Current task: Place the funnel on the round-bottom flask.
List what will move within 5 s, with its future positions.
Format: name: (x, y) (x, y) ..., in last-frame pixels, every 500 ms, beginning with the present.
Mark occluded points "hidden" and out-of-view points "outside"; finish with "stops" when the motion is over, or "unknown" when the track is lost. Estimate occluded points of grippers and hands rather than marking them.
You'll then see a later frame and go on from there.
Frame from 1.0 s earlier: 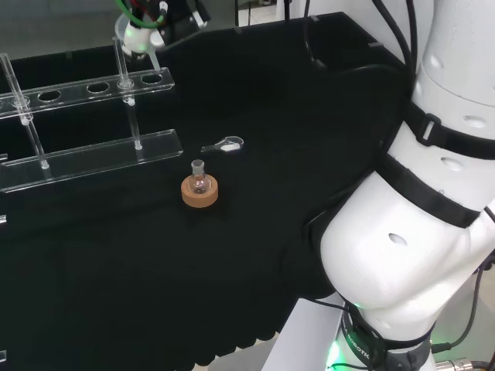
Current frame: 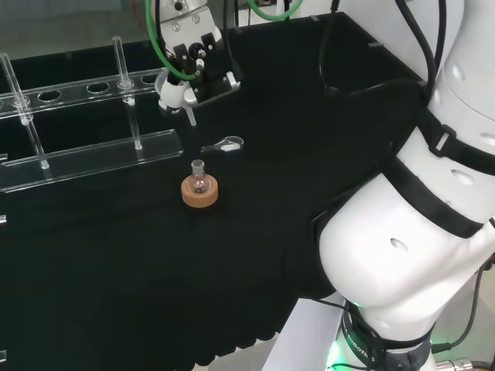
translucent plastic funnel: (176, 92) (182, 109) (185, 120) (185, 127) (185, 132) (188, 139) (189, 148) stops
robot's hand: (187, 91) (193, 109) (195, 120) (195, 128) (194, 131) (196, 136) (198, 149) (197, 150) (198, 150) (196, 150) (193, 148)

